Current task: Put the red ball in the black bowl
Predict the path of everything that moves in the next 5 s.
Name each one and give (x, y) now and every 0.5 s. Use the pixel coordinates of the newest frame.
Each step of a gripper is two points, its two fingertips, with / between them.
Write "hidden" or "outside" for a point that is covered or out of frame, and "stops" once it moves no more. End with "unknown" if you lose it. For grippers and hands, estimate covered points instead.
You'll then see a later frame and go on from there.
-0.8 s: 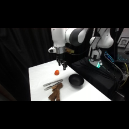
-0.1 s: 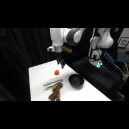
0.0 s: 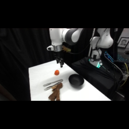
red ball: (57, 73) (57, 73) (57, 73) (57, 73) (57, 73) (57, 73) (57, 73) (57, 72) (56, 72) (56, 71) (56, 67)
black two-finger gripper: (58, 63)/(61, 67) (56, 61)/(58, 64) (54, 61)/(56, 65) (54, 65)/(55, 68) (55, 67)/(56, 71) (56, 69)/(56, 73) (56, 70)/(57, 74) (56, 71)/(57, 74) (56, 72)/(57, 73) (55, 70)/(56, 71) (56, 67)/(57, 68)

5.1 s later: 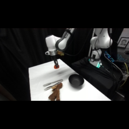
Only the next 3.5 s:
red ball: (57, 67) (61, 66) (67, 67) (73, 70) (76, 73) (76, 77) (75, 79) (75, 81)
black two-finger gripper: (56, 66)/(57, 67) (60, 65)/(62, 67) (66, 67)/(68, 68) (72, 69)/(75, 71) (75, 73)/(77, 74) (74, 76)/(77, 78) (73, 75)/(79, 79) (73, 75)/(80, 80)

